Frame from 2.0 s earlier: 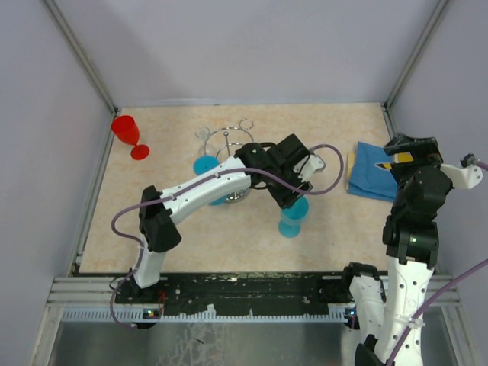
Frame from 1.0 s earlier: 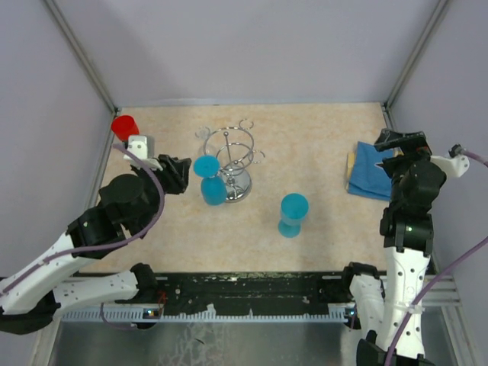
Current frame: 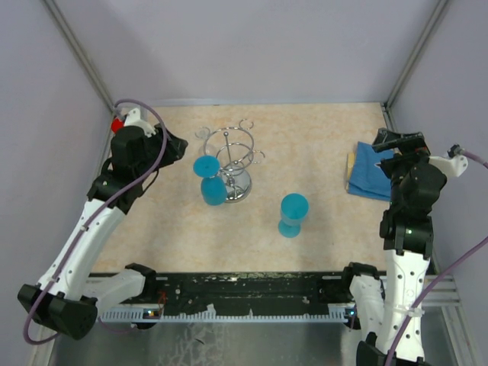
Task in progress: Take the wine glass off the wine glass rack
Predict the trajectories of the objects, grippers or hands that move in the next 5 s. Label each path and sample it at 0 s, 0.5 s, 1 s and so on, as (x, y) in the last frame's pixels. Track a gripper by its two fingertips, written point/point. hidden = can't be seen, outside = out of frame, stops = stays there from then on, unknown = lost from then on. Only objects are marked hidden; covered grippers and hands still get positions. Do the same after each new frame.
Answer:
blue plastic wine glass: (211, 181) (211, 181) (211, 181) (212, 181) (213, 181) (213, 184) (213, 184) (211, 181) (208, 180) (197, 182) (186, 188)
robot's left gripper: (175, 146)/(186, 142) (183, 159)/(193, 155) (191, 162)/(199, 158) (195, 161)/(203, 157) (198, 163)/(205, 160) (204, 161)/(205, 161) (207, 160)/(209, 159) (211, 162)/(211, 162) (211, 163)/(211, 163) (199, 164)/(199, 164) (192, 172)/(192, 172)
robot's right gripper: (383, 129)/(397, 152) (381, 131)/(395, 154) (382, 131)/(396, 155) (382, 133)/(396, 156) (383, 133)/(397, 156) (382, 134)/(396, 158) (383, 134)/(397, 158) (383, 134)/(398, 158) (383, 135)/(397, 159) (381, 136)/(395, 159) (371, 136)/(387, 156)

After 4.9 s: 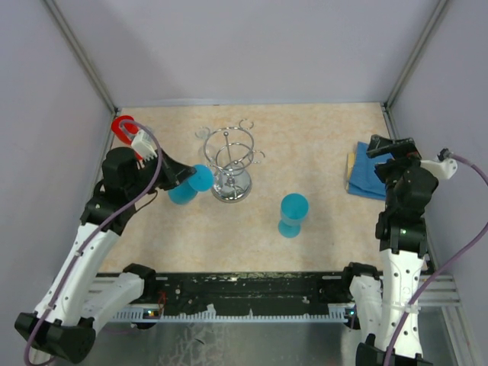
blue plastic wine glass: (190, 185) (175, 197) (166, 188) (176, 179) (187, 179) (192, 180) (195, 177) (197, 167) (246, 128) (327, 77) (362, 92)
robot's left gripper: (194, 169)/(194, 169) (183, 188)/(183, 188) (179, 179)/(179, 179) (182, 164)/(182, 164) (189, 166)/(189, 166) (192, 170)/(192, 170) (190, 172)/(191, 172) (168, 162)/(177, 166) (162, 161)/(176, 161) (164, 161)/(179, 161) (174, 166)/(187, 167)
robot's right gripper: (376, 136)/(390, 157) (367, 132)/(385, 151) (328, 126)/(349, 135) (250, 176)/(261, 169) (215, 193)/(222, 185) (202, 189)/(206, 181) (199, 189)/(199, 189) (200, 193)/(200, 193) (232, 127)/(232, 127) (292, 101)/(292, 101) (339, 106)/(339, 106)

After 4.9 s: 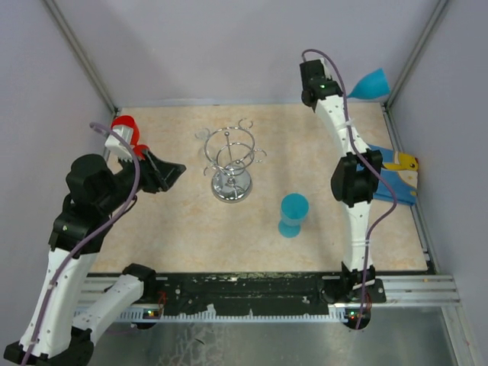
blue plastic wine glass: (363, 88) (355, 116) (356, 118) (347, 119) (339, 121) (335, 122) (335, 121) (335, 121) (335, 121) (335, 121) hidden
robot's left gripper: (172, 165)/(185, 166) (184, 174)/(195, 176) (190, 178)/(199, 181) (191, 180)/(201, 183) (194, 180)/(203, 182) (191, 176)/(202, 178) (187, 163)/(199, 163) (174, 139)/(190, 136) (173, 134)/(184, 128) (186, 127)/(194, 121) (194, 132)/(200, 127)
robot's right gripper: (336, 106)/(336, 106) (335, 133)/(336, 133) (338, 139)/(338, 139) (330, 144)/(333, 139) (323, 145)/(327, 140) (310, 145)/(316, 140) (296, 145)/(296, 145) (295, 110)/(297, 109) (298, 103)/(302, 102) (300, 108)/(305, 106) (301, 107)/(309, 105)

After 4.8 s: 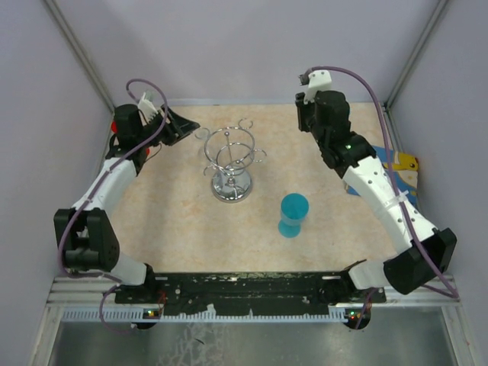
clear wine glass: (205, 143) (205, 143) (203, 143) (198, 142) (185, 132) (180, 130) hidden hidden (156, 112) (141, 116) (139, 118)
robot's left gripper: (191, 130)/(198, 125) (200, 134)/(203, 131) (201, 130)/(202, 129) (198, 128)/(198, 127) (181, 117)/(181, 116) (169, 100)/(169, 99) (176, 92)/(177, 92) (180, 93)/(181, 93) (186, 108)/(186, 108) (170, 112)/(171, 112) (165, 116)/(165, 117)
robot's right gripper: (300, 108)/(307, 106) (301, 109)/(309, 107) (301, 112)/(310, 109) (301, 111)/(310, 109) (301, 111)/(311, 109) (301, 112)/(312, 109) (301, 113)/(312, 110) (297, 119)/(309, 115) (295, 133)/(307, 129) stops

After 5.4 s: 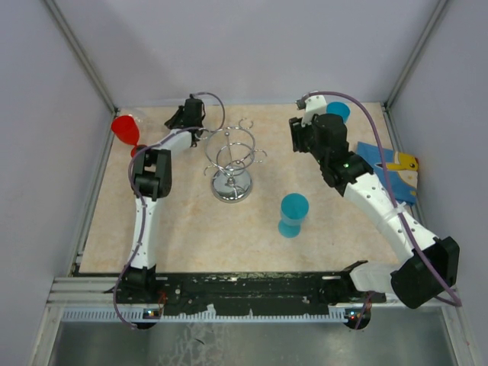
clear wine glass: (143, 122) (138, 121) (141, 119) (156, 114) (160, 113) (160, 113) (171, 111) (165, 116) (166, 116) (169, 114) (168, 112)
robot's left gripper: (164, 124)/(165, 125) (164, 126)/(164, 126) (167, 126)/(167, 126) (175, 127)/(177, 128) (177, 128)/(180, 130) (181, 126)/(186, 130) (182, 126)/(187, 130) (182, 126)/(187, 130) (183, 126)/(189, 129) (189, 122)/(197, 126) (192, 119)/(201, 124)

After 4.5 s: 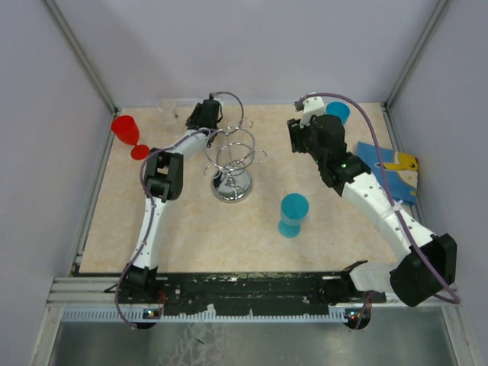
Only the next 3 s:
robot's left gripper: (189, 122)/(196, 126) (192, 119)/(201, 124) (192, 119)/(202, 123) (190, 111)/(201, 115) (187, 92)/(200, 95) (174, 66)/(188, 66) (162, 88)/(186, 86)
robot's right gripper: (292, 132)/(306, 127) (292, 133)/(305, 128) (291, 134)/(305, 129) (291, 134)/(305, 129) (291, 134)/(305, 129) (285, 137)/(312, 128) (305, 123)/(333, 122)

